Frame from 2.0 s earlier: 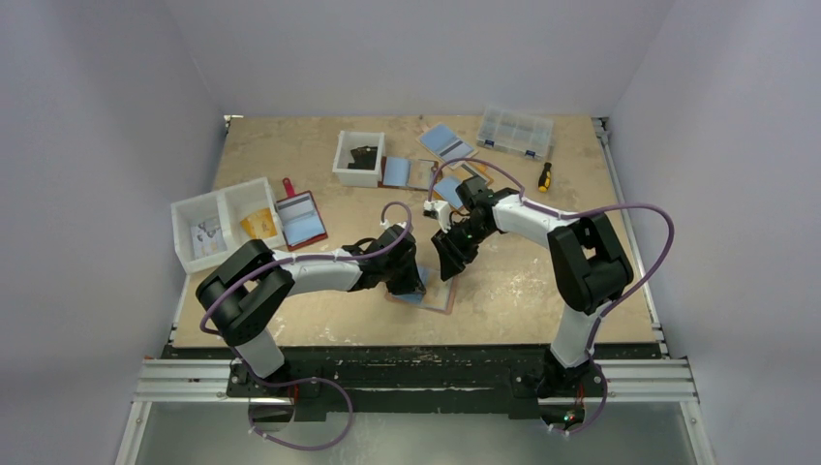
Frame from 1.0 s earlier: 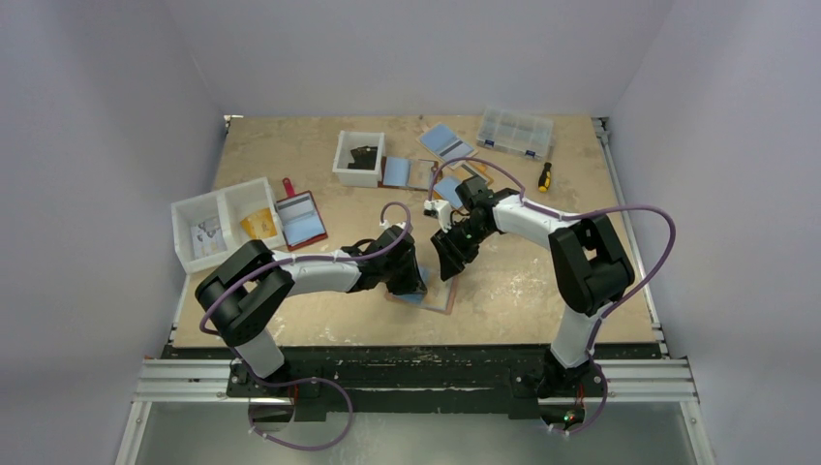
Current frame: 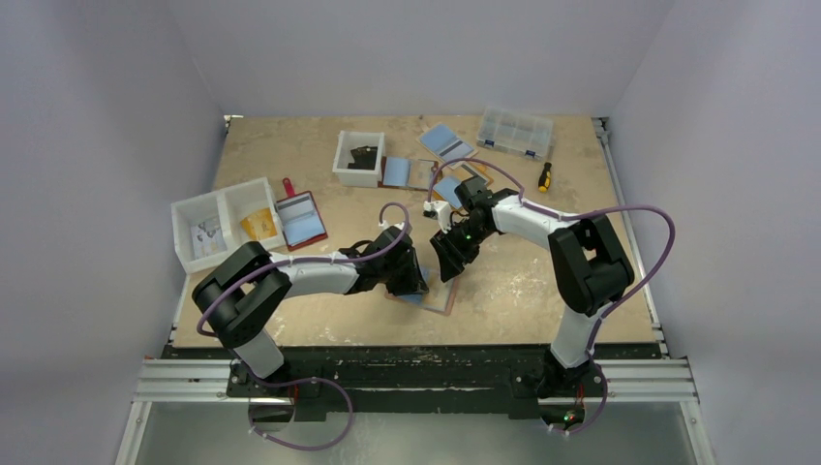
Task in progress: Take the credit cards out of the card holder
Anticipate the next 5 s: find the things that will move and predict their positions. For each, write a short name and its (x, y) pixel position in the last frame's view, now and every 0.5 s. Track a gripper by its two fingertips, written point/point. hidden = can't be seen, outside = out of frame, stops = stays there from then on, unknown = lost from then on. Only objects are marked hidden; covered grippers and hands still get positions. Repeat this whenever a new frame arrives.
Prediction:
pinkish-brown card holder with blue sleeves: (423, 290) (423, 292) (423, 295) (424, 295) (426, 295) (425, 295) (424, 295) (418, 294) (410, 291) (401, 290) (388, 288)
robot's left gripper: (421, 290)/(427, 289) (418, 291)/(430, 288) (412, 282)/(428, 281) (407, 276)/(435, 281) (400, 279)/(433, 285) (416, 284)/(444, 294) (420, 290)/(445, 301) (425, 293)/(439, 299) (413, 290)/(425, 292) (405, 286)/(418, 287) (394, 286)/(408, 284)
robot's right gripper: (442, 280)/(450, 270) (439, 286)/(446, 278) (440, 283)/(446, 274) (462, 263)/(468, 253) (465, 262)/(472, 251) (466, 262)/(472, 251) (467, 262)/(474, 251) (467, 261)/(474, 250) (465, 267)/(471, 256) (455, 280)/(458, 268) (451, 282)/(454, 271)

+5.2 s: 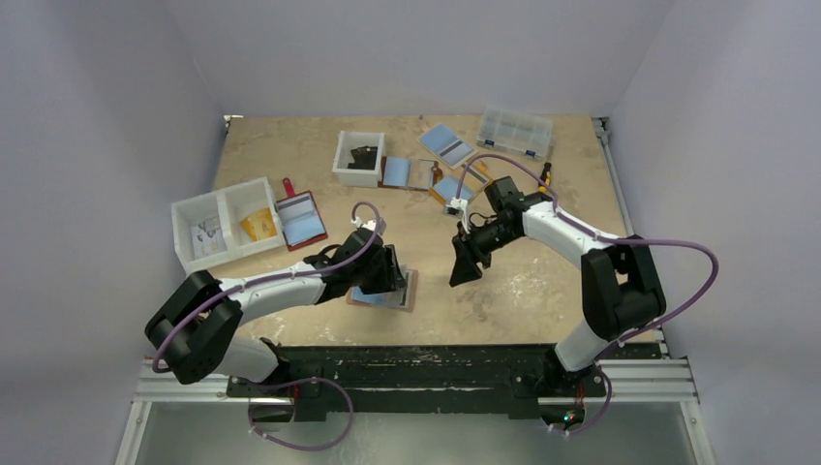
robot's left gripper: (391, 286)/(405, 284) (390, 285)/(402, 282) (384, 287)/(396, 283) (383, 287)/(394, 282) (380, 289)/(394, 281) (379, 288)/(391, 281) (376, 288)/(387, 281) (373, 293)/(388, 285) (371, 301)/(389, 294) stops
robot's right gripper: (450, 283)/(453, 272) (426, 279)/(430, 268) (401, 302)/(404, 288) (395, 299)/(399, 292) stops

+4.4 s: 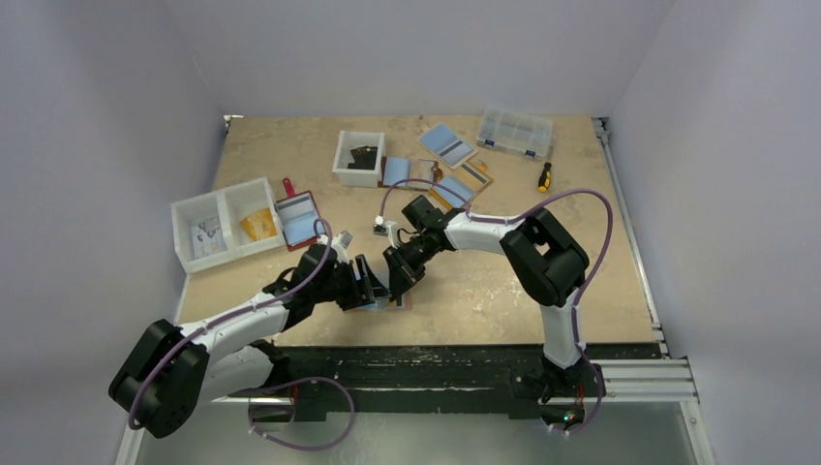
pinkish-brown card holder with blue sleeves: (377, 289) (374, 289) (372, 290) (370, 290) (362, 289) (355, 288) (354, 288) (352, 288) (348, 286) stops
robot's left gripper: (374, 299)/(389, 293) (374, 297)/(387, 292) (371, 295)/(389, 290) (366, 289)/(384, 286) (362, 290)/(383, 287) (356, 285)/(379, 285) (351, 282)/(375, 283) (350, 287)/(373, 288) (350, 290)/(373, 291) (348, 290)/(361, 290) (344, 280)/(368, 281)
robot's right gripper: (389, 299)/(391, 298) (391, 296)/(393, 294) (387, 291)/(388, 290) (386, 292)/(387, 291) (386, 293)/(387, 291) (378, 288)/(379, 287) (375, 286)/(376, 285) (375, 286)/(376, 285) (373, 284)/(374, 284) (372, 285)/(374, 283) (389, 270)/(390, 262)

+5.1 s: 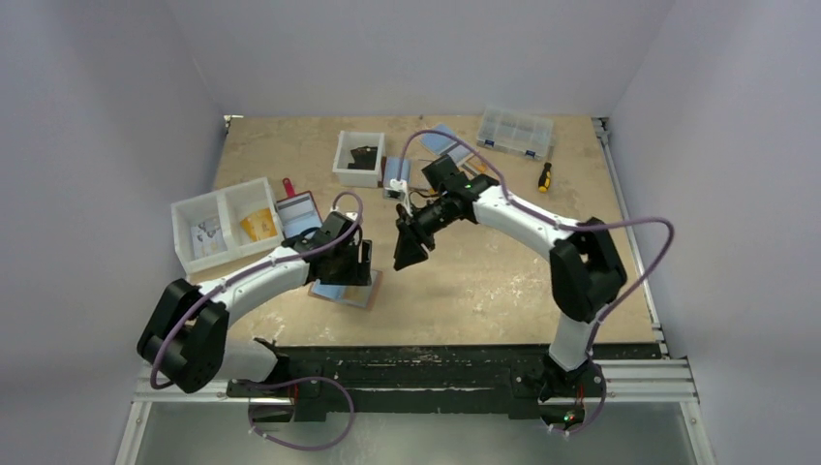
pinkish-brown card holder with blue sleeves: (346, 285) (353, 285) (379, 287) (398, 288) stops
robot's left gripper: (345, 281)/(369, 281) (354, 283)/(378, 285) (396, 285)/(413, 280) (396, 291)/(405, 287) (398, 290)/(404, 288) (398, 290)/(410, 286) (399, 290)/(421, 284) (399, 290)/(423, 283) (402, 291)/(420, 285) (402, 297)/(418, 293) (397, 297)/(410, 294)
robot's right gripper: (395, 267)/(395, 257) (423, 276)/(424, 257) (422, 283)/(426, 268) (416, 273)/(425, 270) (415, 273)/(424, 271) (412, 275)/(419, 273) (410, 272)/(414, 272) (408, 271)/(410, 270) (406, 273)/(412, 272) stops

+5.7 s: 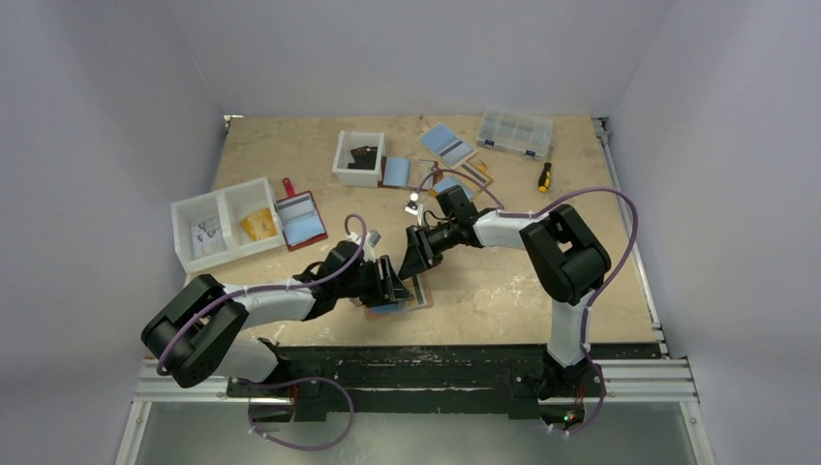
pinkish-brown card holder with blue sleeves: (395, 292) (392, 292) (389, 293) (387, 293) (384, 294) (381, 295) (378, 295) (375, 296) (372, 296) stops
robot's left gripper: (399, 299)/(411, 296) (395, 301)/(413, 296) (391, 300)/(410, 295) (390, 299)/(403, 295) (387, 300)/(399, 295) (387, 300)/(398, 295) (387, 302)/(397, 296) (387, 302)/(397, 297) (386, 302)/(396, 297) (384, 304)/(394, 298) (378, 303)/(394, 293)
robot's right gripper: (398, 277)/(404, 276) (400, 277)/(403, 276) (395, 280)/(398, 279) (393, 282)/(398, 280) (406, 291)/(407, 280) (408, 307)/(406, 285) (400, 313)/(398, 294) (397, 312)/(398, 295) (396, 310)/(398, 299) (396, 305)/(398, 296) (395, 302)/(397, 295)

